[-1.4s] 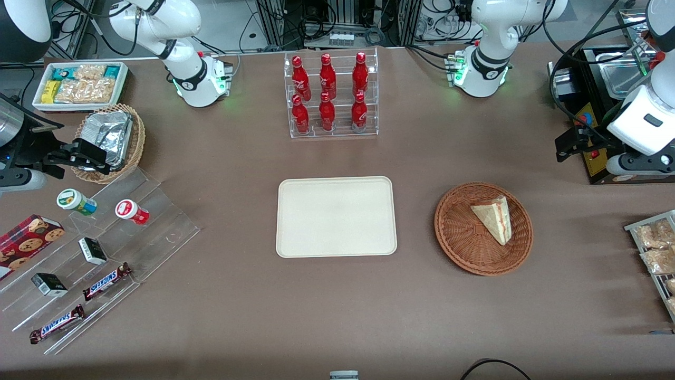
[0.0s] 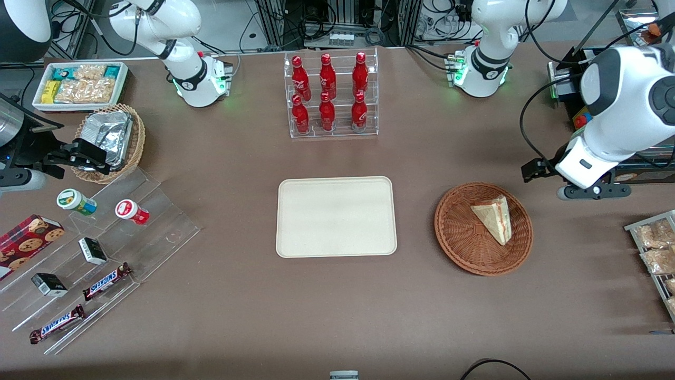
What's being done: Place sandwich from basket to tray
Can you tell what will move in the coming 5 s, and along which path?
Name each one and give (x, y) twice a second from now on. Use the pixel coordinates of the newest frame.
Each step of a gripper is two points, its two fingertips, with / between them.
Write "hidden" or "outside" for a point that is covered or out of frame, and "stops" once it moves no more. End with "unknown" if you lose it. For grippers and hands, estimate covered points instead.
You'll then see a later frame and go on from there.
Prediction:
wrapped triangular sandwich: (494, 218) (494, 218) (494, 218) (494, 218) (494, 218) (494, 218) (494, 219) (494, 220) (489, 220) (475, 217) (444, 212)
gripper: (526, 179)/(562, 178) (513, 189)/(544, 183) (513, 196)/(539, 183) (501, 199)/(526, 185) (496, 205)/(519, 191) (490, 212)/(512, 198) (485, 214)/(506, 201) (490, 211)/(498, 206) (489, 206)/(493, 205) (477, 202)/(482, 201) (446, 194)/(451, 194)

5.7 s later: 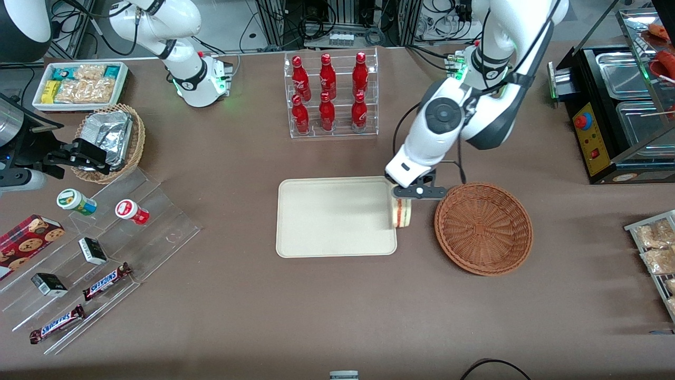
wrapped triangular sandwich: (402, 206) (383, 209) (372, 210) (363, 210) (359, 209) stops
gripper: (401, 186)/(406, 187) (381, 191)/(385, 191) (367, 194)/(372, 194) (360, 194)/(364, 193) (357, 193)/(361, 193) (357, 194)/(361, 194) (355, 195)/(361, 196) (346, 197)/(372, 198) (353, 199)/(384, 199) (391, 187)/(428, 187) (453, 185)/(494, 185)

